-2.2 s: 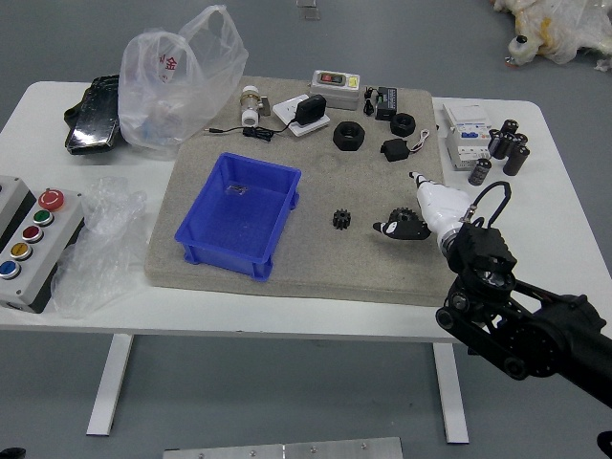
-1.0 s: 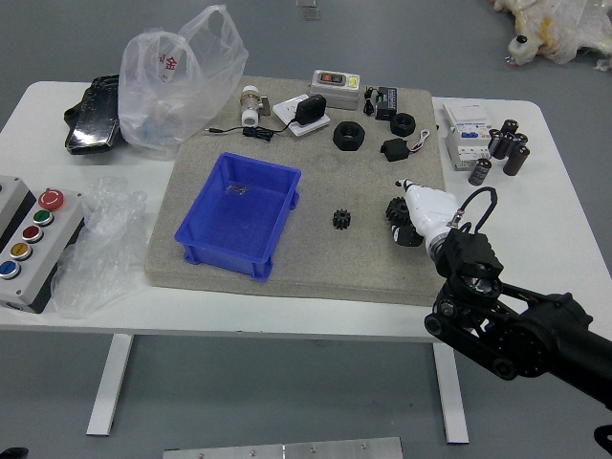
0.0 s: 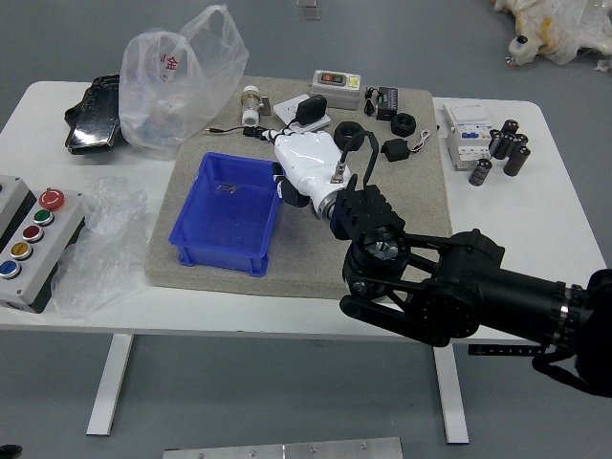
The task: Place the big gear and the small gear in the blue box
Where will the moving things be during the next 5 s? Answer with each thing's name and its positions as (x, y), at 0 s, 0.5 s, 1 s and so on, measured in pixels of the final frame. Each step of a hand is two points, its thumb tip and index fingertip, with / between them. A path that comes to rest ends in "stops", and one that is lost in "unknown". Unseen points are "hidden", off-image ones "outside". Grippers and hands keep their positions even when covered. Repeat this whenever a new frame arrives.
big black gear: (285, 175) (318, 202) (318, 202) (319, 203) (317, 201) (318, 202) (318, 202) (318, 202) (317, 202) (303, 205) (296, 207)
white and black robot hand: (279, 181)/(262, 135) (318, 195)/(309, 146) (314, 222)/(315, 161) (318, 227)/(320, 186) (315, 216)/(312, 186) (327, 197)/(321, 178) (319, 199)/(322, 155) (308, 213)/(320, 153) (313, 221)/(319, 176) (321, 208)/(318, 182) (325, 190)/(321, 174)

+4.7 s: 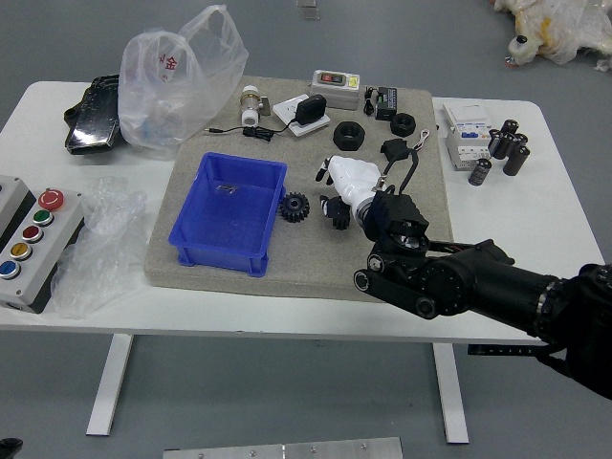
small black gear: (341, 219) (341, 219) (341, 219) (341, 219) (339, 217) (318, 194) (243, 194) (231, 219) (251, 222) (260, 220) (260, 220)
white and black robot hand: (322, 199)/(318, 179) (326, 193)/(324, 174) (323, 223)/(331, 181) (336, 232)/(338, 198) (345, 226)/(339, 206) (325, 204)/(317, 185) (253, 206)/(242, 184) (241, 225)/(229, 200) (244, 207)/(243, 148) (278, 179)/(297, 113) (312, 181)/(334, 123)

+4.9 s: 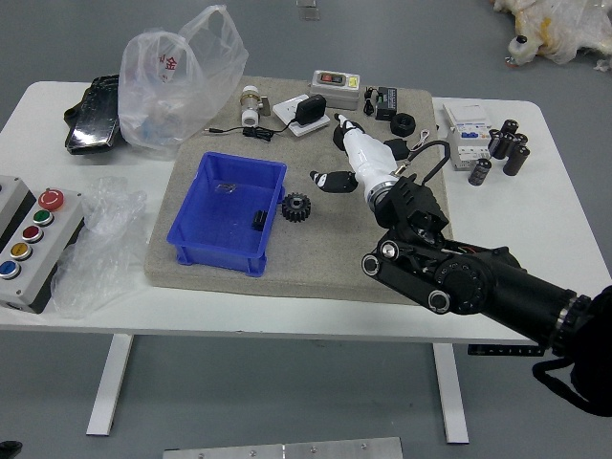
big black gear: (296, 208) (296, 208) (296, 208) (296, 208) (296, 208) (296, 208) (309, 207) (322, 206) (334, 205) (347, 204) (351, 206)
white and black robot hand: (312, 174)/(337, 116) (311, 208)/(325, 154) (292, 231)/(300, 179) (308, 229)/(315, 190) (295, 229)/(303, 195) (294, 231)/(304, 197) (302, 229)/(315, 193) (310, 226)/(326, 189) (318, 224)/(337, 185) (327, 221)/(348, 181) (336, 221)/(349, 188)
human hand on the left: outside outside outside outside outside (320, 58)/(314, 90) (321, 61)/(314, 89) (321, 63)/(314, 89) (322, 65)/(314, 88) (322, 67)/(314, 87) (276, 40)/(270, 54)

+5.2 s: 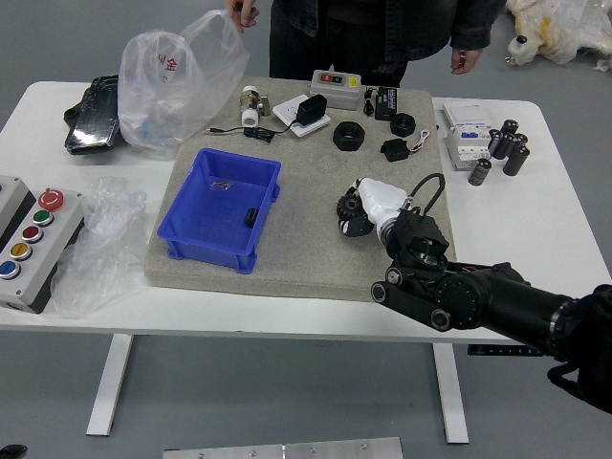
big black gear: (351, 208) (310, 172) (242, 191) (247, 187) (247, 186) (250, 198) (208, 217) stops
small black gear: (251, 217) (251, 217) hidden hidden hidden hidden (235, 206) stops
white and black robot hand: (340, 221)/(347, 194) (300, 188)/(306, 156) (240, 212)/(233, 174) (245, 208)/(239, 169) (244, 207)/(240, 167) (243, 209)/(241, 159) (231, 209)/(245, 138) (305, 159)/(338, 97) (403, 148)/(435, 99) (453, 176)/(481, 159) (502, 176)/(504, 138)
human hand on the left: (246, 21)/(241, 32) (327, 37)/(315, 46) (159, 56)/(153, 62) outside outside outside outside outside outside outside outside

